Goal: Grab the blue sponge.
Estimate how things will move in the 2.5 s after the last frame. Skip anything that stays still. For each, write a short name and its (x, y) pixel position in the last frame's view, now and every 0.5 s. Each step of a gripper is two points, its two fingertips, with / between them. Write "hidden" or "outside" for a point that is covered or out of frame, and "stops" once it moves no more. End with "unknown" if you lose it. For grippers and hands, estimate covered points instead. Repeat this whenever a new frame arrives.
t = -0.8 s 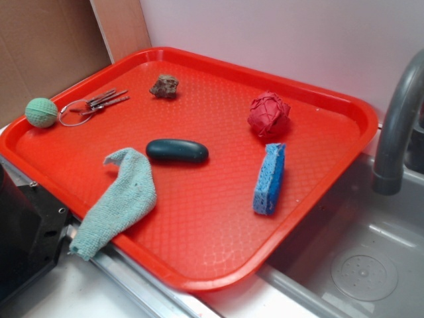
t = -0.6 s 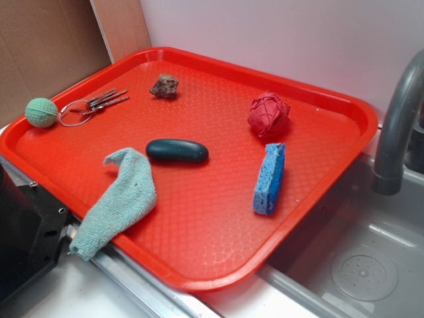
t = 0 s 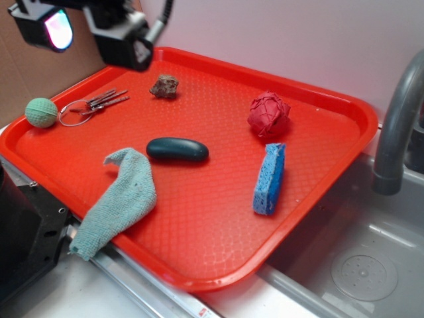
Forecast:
blue sponge: (269, 179) (269, 179) (269, 179) (269, 179) (234, 181) (199, 183)
dark green toy cucumber: (178, 150) (178, 150) (178, 150) (178, 150) (171, 149) (164, 148)
robot's right gripper: (66, 40)/(126, 52) (76, 49)/(141, 64) (204, 129)/(270, 140) (242, 160)/(301, 176) (222, 172)/(268, 182) (195, 176)/(221, 186)

